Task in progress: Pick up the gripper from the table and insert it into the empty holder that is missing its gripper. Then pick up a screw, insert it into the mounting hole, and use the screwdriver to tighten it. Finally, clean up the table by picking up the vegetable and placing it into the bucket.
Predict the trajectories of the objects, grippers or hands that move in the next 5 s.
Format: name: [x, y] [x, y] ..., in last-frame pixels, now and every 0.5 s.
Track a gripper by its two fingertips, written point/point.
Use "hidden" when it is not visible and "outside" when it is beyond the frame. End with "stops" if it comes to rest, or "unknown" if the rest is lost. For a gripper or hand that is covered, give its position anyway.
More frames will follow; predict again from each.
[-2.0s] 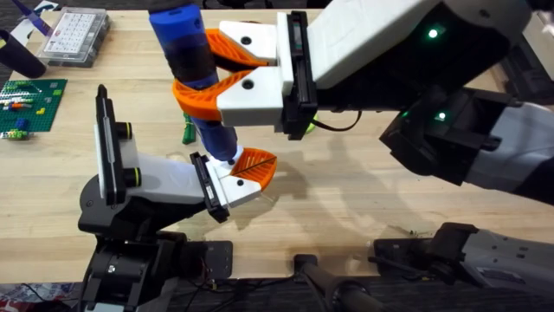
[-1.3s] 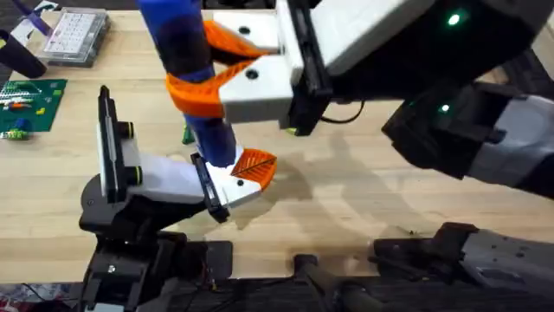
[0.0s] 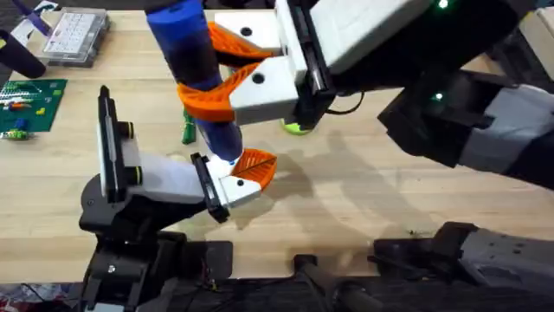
right gripper: [177, 86]/[177, 46] [176, 89]/[175, 49] [175, 92]/[173, 53] [174, 93]/[172, 54] [173, 95]/[172, 56] [170, 100]/[168, 60] [170, 95]/[168, 55] [173, 88]/[172, 50] stops

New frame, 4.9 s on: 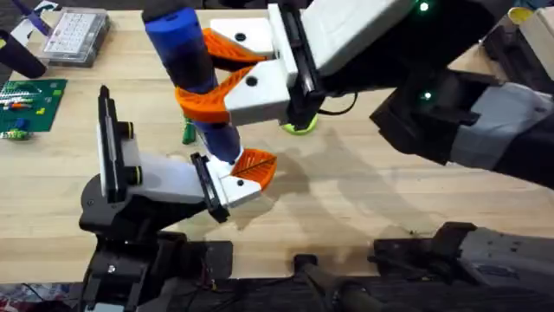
blue electric screwdriver: [196, 81] [196, 81] [196, 82] [196, 84] [200, 77] [205, 69] [276, 51] [331, 62] [369, 88] [377, 101] [378, 102]
left gripper: [275, 156]/[277, 159] [275, 156]/[277, 159] [275, 156]/[277, 159] [275, 156]/[277, 159] [275, 156]/[277, 159] [275, 156]/[277, 159] [275, 156]/[277, 159] [275, 156]/[277, 159] [275, 156]/[277, 158] [275, 155]/[277, 158] [263, 136]/[285, 170]
right gripper: [175, 88]/[174, 52] [175, 88]/[174, 52] [174, 89]/[173, 53] [175, 91]/[174, 55] [178, 79]/[178, 47] [182, 67]/[183, 38] [250, 51]/[251, 23] [307, 66]/[311, 42] [348, 96]/[354, 78] [352, 110]/[358, 91] [355, 113]/[364, 84]

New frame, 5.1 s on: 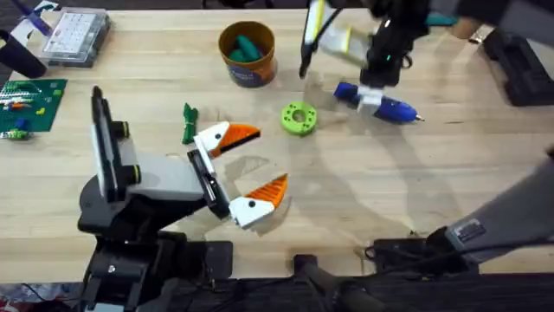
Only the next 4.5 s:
left gripper: [261, 132]/[287, 173] [240, 105]/[277, 144] [200, 97]/[234, 112] [152, 99]/[199, 102] [150, 114]/[204, 118] [163, 127]/[211, 130] [168, 130]/[214, 134] [170, 131]/[214, 135] [163, 127]/[212, 131] [158, 123]/[209, 127]
right gripper: [355, 114]/[365, 81] [355, 61]/[368, 17] [362, 101]/[388, 53] [375, 131]/[409, 78] [382, 137]/[418, 81] [383, 138]/[417, 84] [383, 138]/[417, 84] [382, 137]/[417, 84] [382, 131]/[421, 83] [383, 124]/[429, 85]

